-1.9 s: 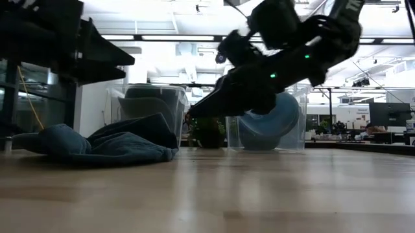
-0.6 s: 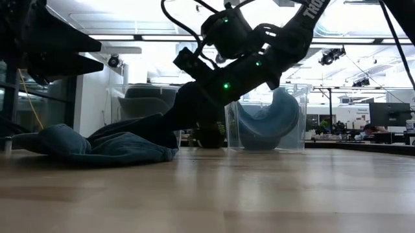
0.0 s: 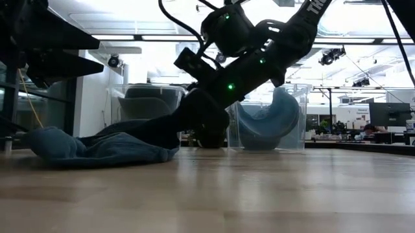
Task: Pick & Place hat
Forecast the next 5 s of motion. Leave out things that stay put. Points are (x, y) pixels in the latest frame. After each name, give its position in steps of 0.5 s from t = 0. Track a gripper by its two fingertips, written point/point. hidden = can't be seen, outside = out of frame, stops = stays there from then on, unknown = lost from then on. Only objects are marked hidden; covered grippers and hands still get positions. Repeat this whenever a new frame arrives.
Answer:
dark blue baseball cap: (106, 144) (133, 135) (187, 109) (209, 55) (219, 53) (226, 52) (235, 50) (242, 49) (247, 50) (263, 34) (283, 13)
robot's left gripper: (101, 67)/(97, 43) (102, 64)/(100, 41) (108, 38)/(109, 18) (116, 45)/(120, 17) (166, 57)/(169, 23) (189, 55)/(198, 27) (197, 39)/(198, 37) (199, 34)/(199, 34) (199, 37)/(199, 37) (204, 15)/(204, 15) outside
robot's right gripper: (159, 130)/(160, 130) (178, 99)/(178, 99) (206, 60)/(206, 60) (241, 11)/(241, 11) (253, 7)/(253, 7) (252, 9)/(252, 9) (253, 11)/(253, 11) (254, 13)/(251, 11) outside outside outside

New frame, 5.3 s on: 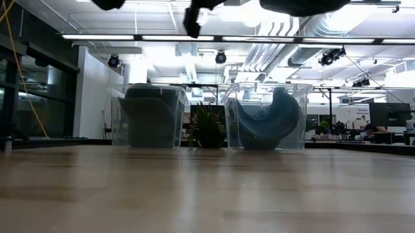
dark blue baseball cap: (295, 0) (302, 0) (310, 0) (314, 0) (327, 3) (327, 9) (327, 15) (321, 10) (314, 8) (311, 12) (305, 12)

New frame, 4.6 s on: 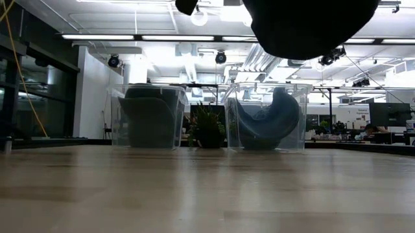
dark blue baseball cap: (310, 13) (303, 12) (296, 12) (286, 13) (275, 14) (265, 14) (260, 15) (256, 19) (253, 22) (253, 23) (256, 30)
robot's left gripper: outside outside outside outside (240, 1)/(240, 2) outside outside (232, 4)/(232, 4) (231, 5)/(231, 6) stops

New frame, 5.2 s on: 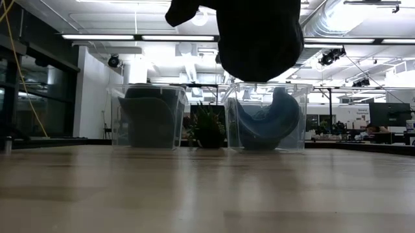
dark blue baseball cap: (258, 34) (263, 27) (269, 21) (278, 40) (272, 57) (260, 67) (255, 75) (259, 89) (265, 106) (266, 110) (266, 111)
robot's left gripper: (233, 6)/(232, 8) outside/(237, 6) (229, 1)/(232, 15) (214, 53)/(217, 56) (220, 47)/(222, 43) (211, 38)/(210, 30) (212, 30)/(210, 19) (212, 30)/(209, 18) (212, 31)/(209, 19) stops
robot's right gripper: outside outside outside (281, 29)/(281, 29) (282, 39)/(282, 39) (276, 39)/(275, 39) (270, 50)/(270, 50) (269, 66)/(269, 66) (269, 90)/(268, 89) (269, 93)/(268, 92) (272, 96)/(266, 90)

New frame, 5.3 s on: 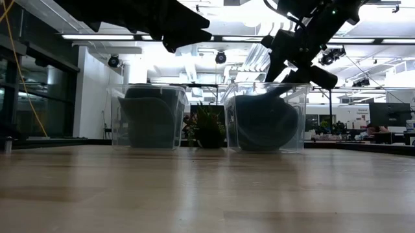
robot's left gripper: (211, 35)/(209, 23) (210, 39)/(209, 28) (204, 40)/(204, 30) (187, 35)/(187, 27) (152, 40)/(152, 39) (121, 33)/(121, 33) (117, 38)/(117, 38) (109, 39)/(109, 39) (111, 57)/(111, 57) (109, 67)/(109, 67) (106, 76)/(106, 76)
robot's right gripper: (274, 96)/(265, 88) (281, 91)/(272, 81) (291, 63)/(286, 53) (309, 35)/(306, 32) (325, 18)/(319, 23) (315, 16)/(310, 21) (319, 25)/(313, 30) (328, 26)/(322, 32) (328, 50)/(322, 57) (326, 60)/(321, 65) (324, 61)/(320, 66)

